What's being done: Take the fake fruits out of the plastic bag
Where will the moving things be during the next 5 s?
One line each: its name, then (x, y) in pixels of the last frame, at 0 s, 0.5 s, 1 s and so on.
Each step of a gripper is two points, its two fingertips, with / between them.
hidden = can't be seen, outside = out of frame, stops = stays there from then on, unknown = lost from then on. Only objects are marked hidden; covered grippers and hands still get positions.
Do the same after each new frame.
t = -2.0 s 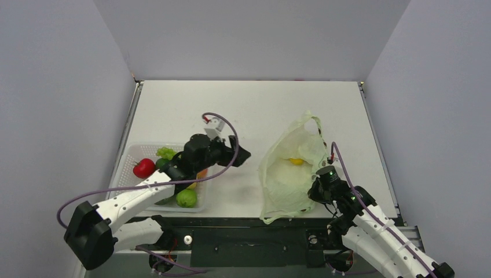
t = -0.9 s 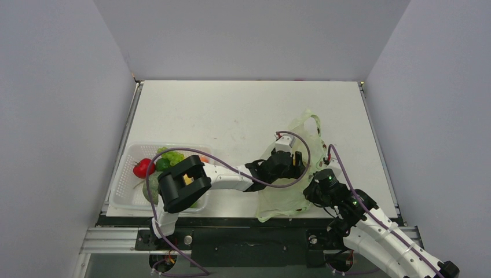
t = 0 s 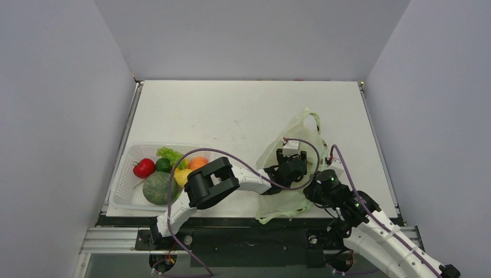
yellow fake mango: hidden hidden hidden hidden hidden (306, 144) (302, 160) (268, 156) (204, 141) (153, 152) hidden
robot's left gripper: (291, 159)/(303, 160) (302, 163)/(302, 163) (296, 159)/(305, 160) (291, 152)/(305, 156) (294, 146)/(300, 148) (291, 150)/(299, 153) (292, 171)/(299, 174) (273, 157)/(281, 161) (187, 158)/(196, 155) (143, 171)/(152, 165) (137, 171)/(157, 157)
robot's right gripper: (304, 191)/(304, 191) (310, 190)/(310, 190) (298, 189)/(298, 189) (296, 190)/(296, 190) (296, 190)/(296, 190) (304, 190)/(304, 190) (313, 185)/(313, 185) (314, 185)/(314, 185) (312, 185)/(312, 185) (310, 185)/(310, 185) (308, 186)/(308, 186)

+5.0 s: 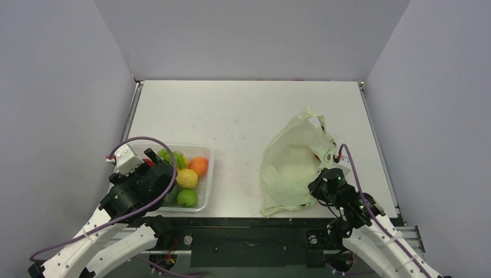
pale green plastic bag: (296, 164) (290, 169) (284, 174) (279, 178) (286, 181) (293, 184) (298, 188) (297, 187) (286, 178) (285, 167) (289, 163)
red fake apple: (319, 154) (310, 158) (301, 161) (294, 164) (295, 165) (296, 165) (297, 165) (298, 165) (300, 164) (304, 156) hidden
robot's left gripper: (135, 173)/(155, 158) (185, 150)/(204, 145) (240, 154)/(252, 155) (264, 157)/(276, 159) (274, 165)/(285, 168) (285, 179)/(292, 186) (283, 181)/(289, 189) (293, 177)/(297, 180) (286, 159)/(297, 164) (296, 153)/(311, 159) (313, 155)/(313, 155)
robot's right gripper: (308, 186)/(308, 186) (292, 185)/(292, 185) (288, 191)/(301, 192) (309, 163)/(332, 170) (307, 160)/(330, 163) (306, 162)/(316, 164) (310, 159)/(310, 159) (306, 156)/(306, 156) (307, 155)/(307, 155) (310, 154)/(310, 154) (313, 156)/(313, 156)

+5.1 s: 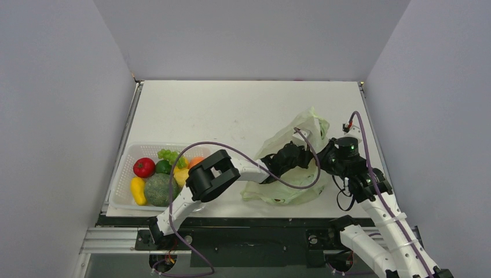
pale green plastic bag: (290, 163) (273, 170) (268, 177) (271, 178) (272, 178) (271, 179) (271, 180) (272, 180) (274, 180) (274, 180) (287, 176)
red fake apple: hidden hidden (278, 207) hidden hidden hidden hidden (277, 202) hidden (287, 185) (275, 152)
robot's left gripper: (313, 154)/(313, 154) (288, 156)/(291, 157) (281, 171)/(289, 175) (279, 182)/(288, 187) (283, 188)/(292, 193) (288, 199)/(297, 206) (280, 203)/(289, 210) (277, 193)/(292, 203) (265, 207)/(280, 219) (271, 198)/(283, 207) (282, 153)/(297, 161)
robot's right gripper: (315, 156)/(315, 156) (292, 161)/(292, 161) (291, 171)/(291, 171) (302, 180)/(302, 180) (306, 167)/(306, 167) (307, 168)/(307, 168) (310, 169)/(310, 169) (310, 169)/(310, 169) (310, 169)/(310, 169) (312, 168)/(312, 168) (326, 165)/(326, 165)

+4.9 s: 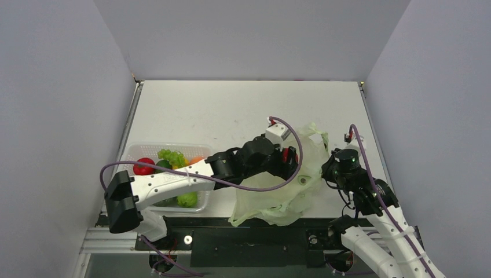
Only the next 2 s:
pale green plastic bag: (281, 179) (312, 163) (318, 162) stops
red fake apple: (288, 155) (219, 140) (198, 148) (186, 160) (174, 170)
robot's left gripper: (283, 158)/(298, 166) (221, 135)/(238, 137) (176, 167)/(192, 162) (163, 172)/(184, 160) (152, 156)/(173, 143)
robot's right gripper: (322, 166)/(322, 166) (354, 151)/(354, 152) (354, 140)/(369, 149) stops

